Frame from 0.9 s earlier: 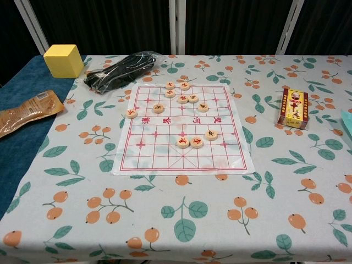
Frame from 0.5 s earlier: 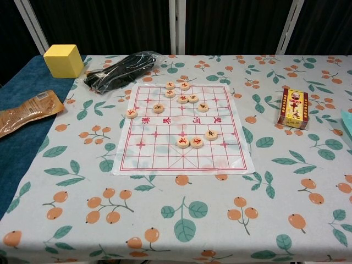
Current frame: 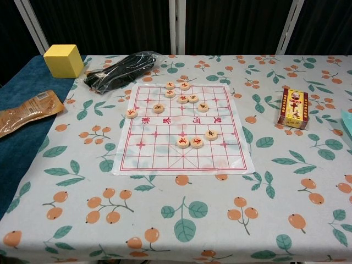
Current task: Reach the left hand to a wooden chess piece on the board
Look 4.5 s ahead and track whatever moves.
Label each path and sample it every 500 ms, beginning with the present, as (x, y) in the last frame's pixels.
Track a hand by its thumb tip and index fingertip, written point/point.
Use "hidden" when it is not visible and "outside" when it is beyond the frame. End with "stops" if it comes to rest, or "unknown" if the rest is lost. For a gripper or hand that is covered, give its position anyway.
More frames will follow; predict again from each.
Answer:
round wooden chess piece with black character: (158, 108) (158, 108) (158, 108) (158, 108) (158, 108) (158, 109) (158, 107) (157, 100) (159, 98) (162, 99)
left robot hand: outside (77, 90)/(101, 36) (136, 107)/(154, 71) (148, 111)/(161, 85) (151, 114)/(160, 96) (155, 116)/(161, 103) (157, 113)/(162, 103) (158, 105)/(161, 96) (160, 102)/(162, 93) (160, 100)/(168, 79)

